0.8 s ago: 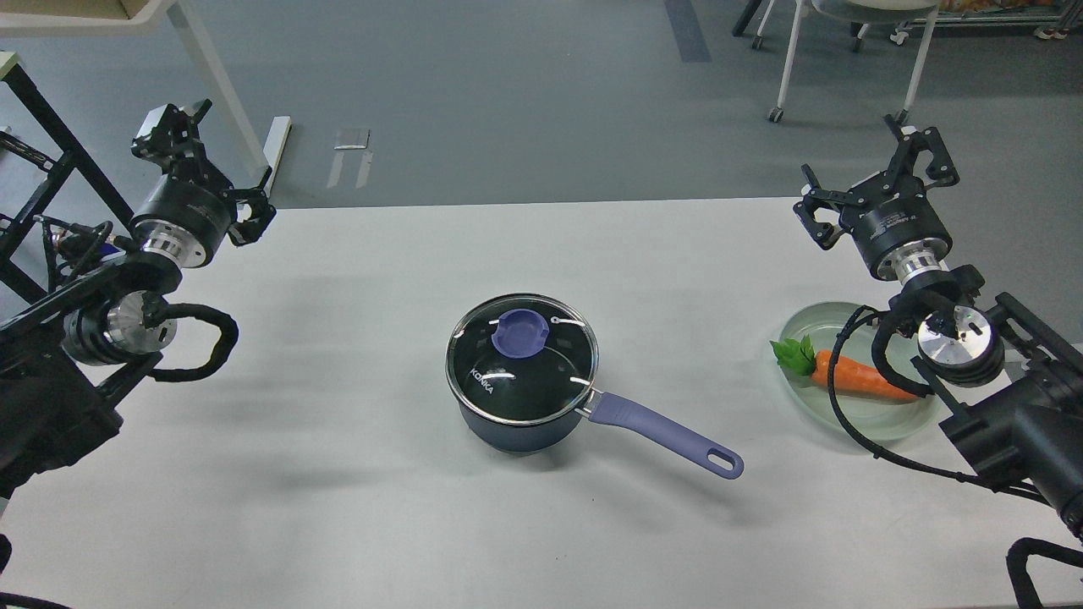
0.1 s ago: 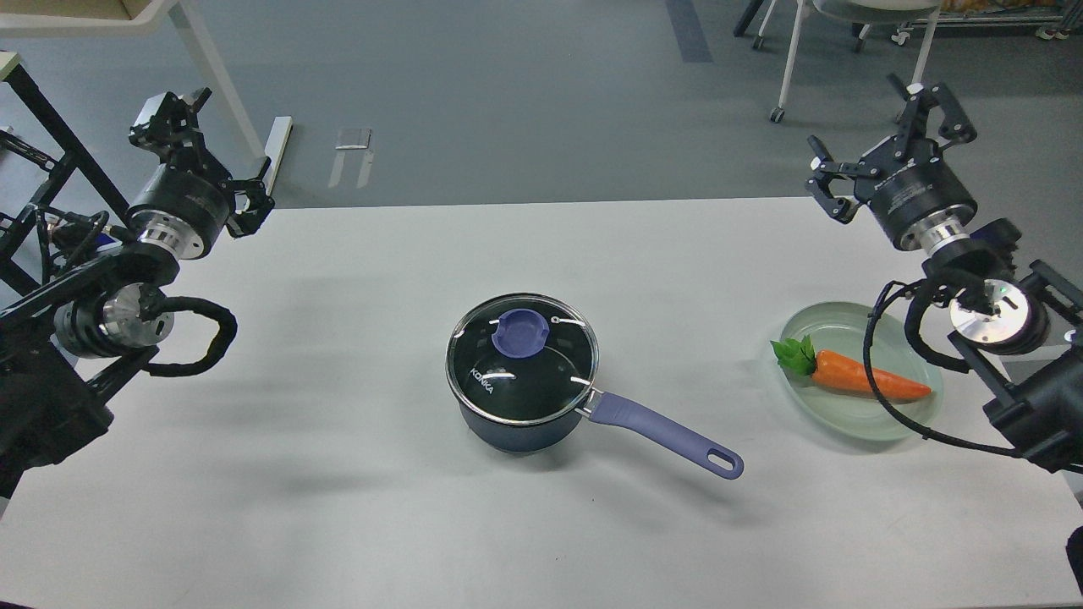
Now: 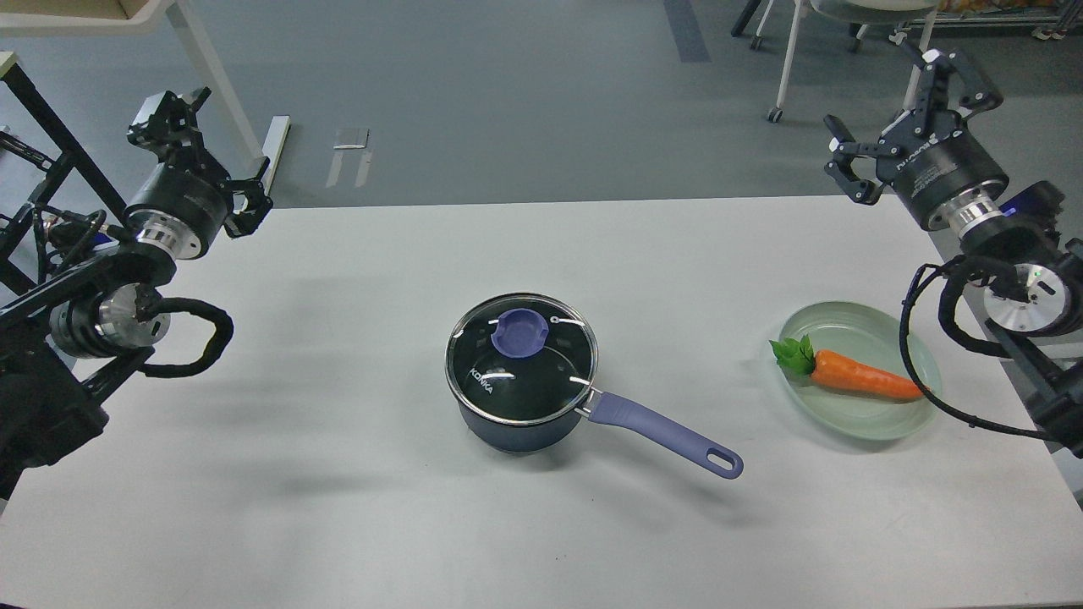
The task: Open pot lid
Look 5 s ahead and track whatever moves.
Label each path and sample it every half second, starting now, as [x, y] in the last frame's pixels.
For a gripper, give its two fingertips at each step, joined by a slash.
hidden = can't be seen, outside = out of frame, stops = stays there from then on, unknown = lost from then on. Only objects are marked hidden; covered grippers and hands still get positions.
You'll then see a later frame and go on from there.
glass lid with purple knob: [521, 359] [521, 359] [521, 359] [521, 359] [521, 359] [521, 356] [523, 355] [525, 357] [524, 358] [520, 354] [437, 326]
robot's left gripper: [197, 91]/[254, 154] [210, 85]/[265, 151] [211, 84]/[265, 150] [214, 85]/[268, 151] [215, 89]/[268, 155] [223, 65]/[269, 135] [480, 146]/[445, 160] [527, 364]/[494, 301] [542, 356]/[515, 309] [537, 345]/[522, 319] [376, 279]/[356, 259]
robot's right gripper: [902, 18]/[838, 98] [704, 134]/[741, 152] [669, 414]/[705, 368] [662, 458]/[683, 421] [670, 455]/[685, 427] [671, 438]/[679, 423] [673, 438]/[681, 423] stops

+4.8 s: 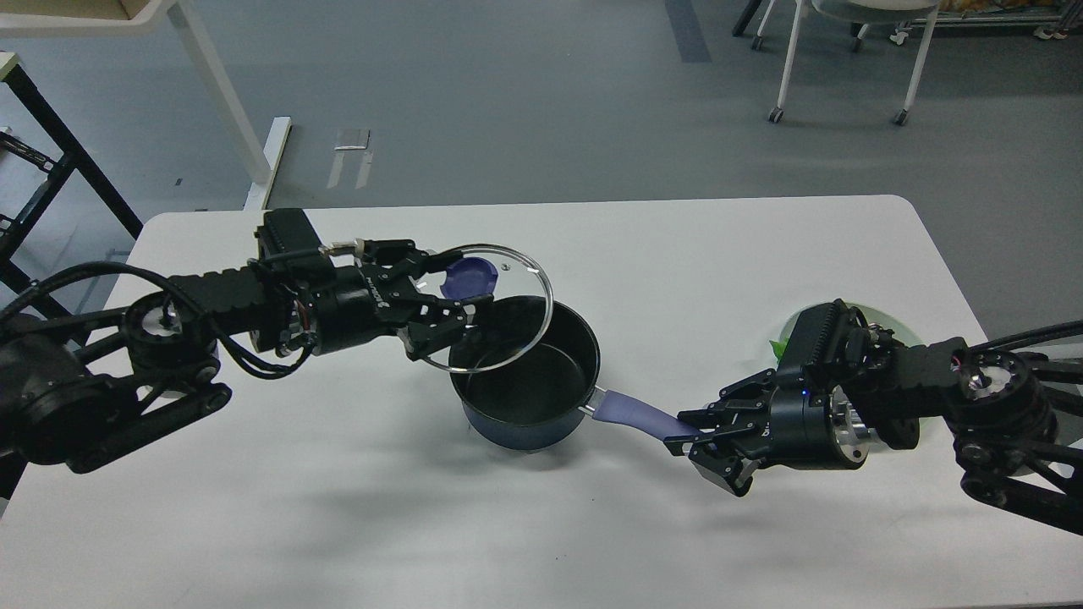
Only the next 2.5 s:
glass lid with purple knob: [479, 308] [374, 354] [270, 400] [255, 406] stops
robot's left gripper: [475, 282]/[457, 259] [274, 371]/[253, 352] [266, 401]/[220, 363] [216, 203]/[164, 211] [179, 48]/[195, 117] [232, 78]/[276, 142]
robot's right gripper: [676, 444]/[684, 429] [675, 444]/[684, 429] [671, 459]/[695, 415] [662, 296]/[708, 270] outside/[837, 57] [883, 14]/[806, 70]

